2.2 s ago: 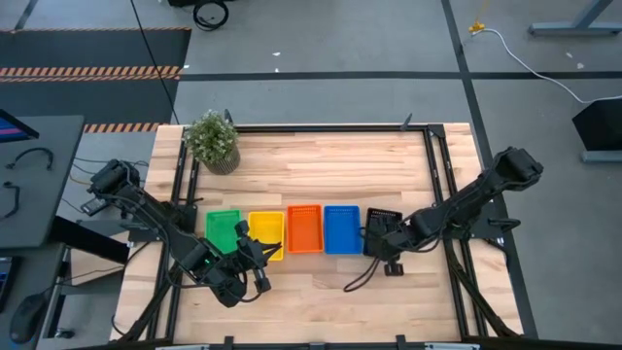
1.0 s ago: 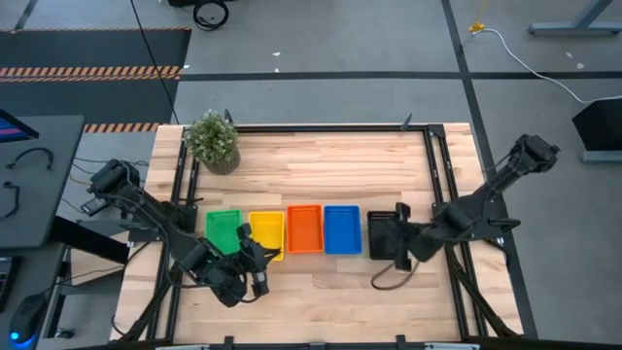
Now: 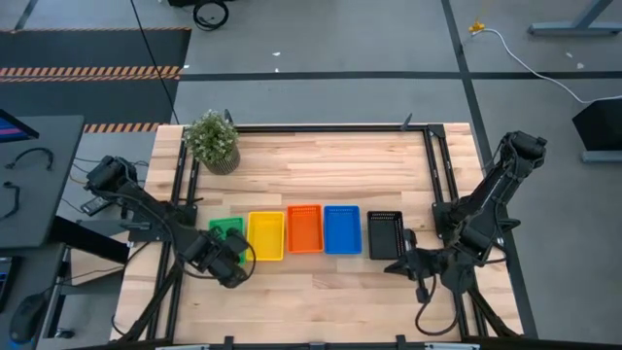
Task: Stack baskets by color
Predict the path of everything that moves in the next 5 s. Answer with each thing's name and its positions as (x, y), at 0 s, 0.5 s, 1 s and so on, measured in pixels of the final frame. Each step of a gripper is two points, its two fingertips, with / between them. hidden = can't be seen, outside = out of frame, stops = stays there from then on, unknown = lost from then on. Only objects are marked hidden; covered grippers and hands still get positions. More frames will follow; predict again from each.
green basket: (225, 241) (225, 241) (225, 241) (223, 240) (218, 234) (217, 231) (217, 231) (218, 232) (221, 232) (223, 233) (225, 237)
robot's left gripper: (238, 258)/(238, 258) (222, 244)/(222, 244) (213, 226)/(213, 226) (211, 226)/(211, 226) (208, 221)/(208, 221) (189, 236)/(190, 236) (190, 234)/(190, 234) (192, 232)/(192, 232) (200, 222)/(200, 223) (234, 244)/(234, 244) (226, 253)/(227, 254)
robot's right gripper: (384, 272)/(384, 271) (388, 282)/(388, 282) stops

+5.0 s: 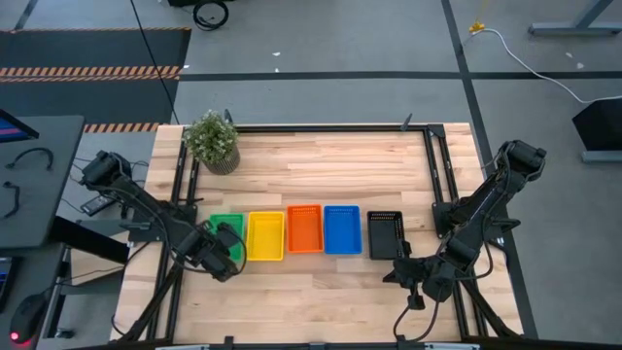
robot's left gripper: (226, 253)/(227, 254) (242, 249)/(242, 249) (265, 233)/(265, 233) (283, 224)/(283, 224) (282, 220)/(282, 220) (259, 213)/(259, 213) (252, 199)/(252, 199) (237, 192)/(237, 192) (243, 200)/(243, 200) (244, 201)/(244, 201) (245, 206)/(245, 207)
robot's right gripper: (384, 282)/(384, 281) (376, 292)/(376, 292) (341, 252)/(341, 252) (350, 250)/(350, 250) (356, 255)/(356, 255) (386, 239)/(386, 239) (392, 220)/(392, 220) (392, 219)/(392, 219) (392, 220)/(392, 220) (390, 214)/(390, 214) (383, 206)/(383, 206)

